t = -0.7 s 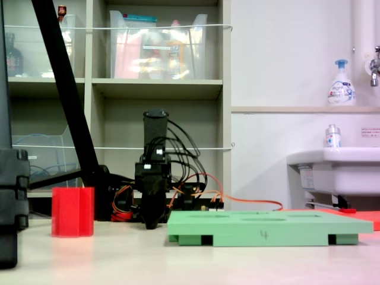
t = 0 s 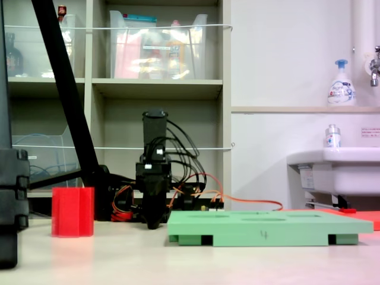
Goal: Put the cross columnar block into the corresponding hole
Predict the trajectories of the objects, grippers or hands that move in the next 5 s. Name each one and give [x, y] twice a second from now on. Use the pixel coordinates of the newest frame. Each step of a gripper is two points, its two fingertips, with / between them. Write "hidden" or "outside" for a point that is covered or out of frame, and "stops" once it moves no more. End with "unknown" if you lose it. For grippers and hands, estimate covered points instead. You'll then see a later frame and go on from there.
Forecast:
red cross-shaped block: [72, 212] [72, 212] [72, 212] [72, 212] [72, 212] [72, 212] [73, 212] [74, 211] [82, 208] [100, 200] [188, 180]
black robot gripper: [153, 227]/[153, 229] [136, 209]/[149, 213] [119, 191]/[144, 198] [102, 173]/[140, 183] [73, 169]/[125, 188] [44, 165]/[110, 193] [41, 177]/[104, 200] [44, 192]/[101, 207] [56, 197]/[108, 207] [80, 186]/[129, 195] [167, 170]/[213, 174]

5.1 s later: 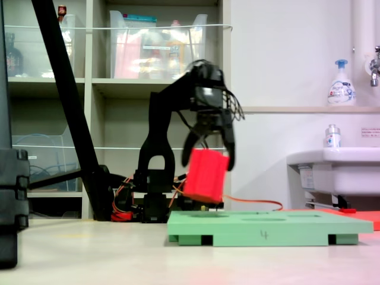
red cross-shaped block: [206, 176] [239, 181] [253, 186] [255, 191] [254, 196] [251, 203] [249, 209] stops
black robot gripper: [184, 166]/[230, 170] [217, 172]/[262, 174] [231, 178]/[275, 180] [234, 181]/[278, 184] [233, 183]/[278, 188] [227, 183]/[276, 195] [225, 172]/[271, 186] [232, 115]/[246, 120] [196, 99]/[198, 101] [159, 161]/[161, 164] [152, 217]/[153, 219]

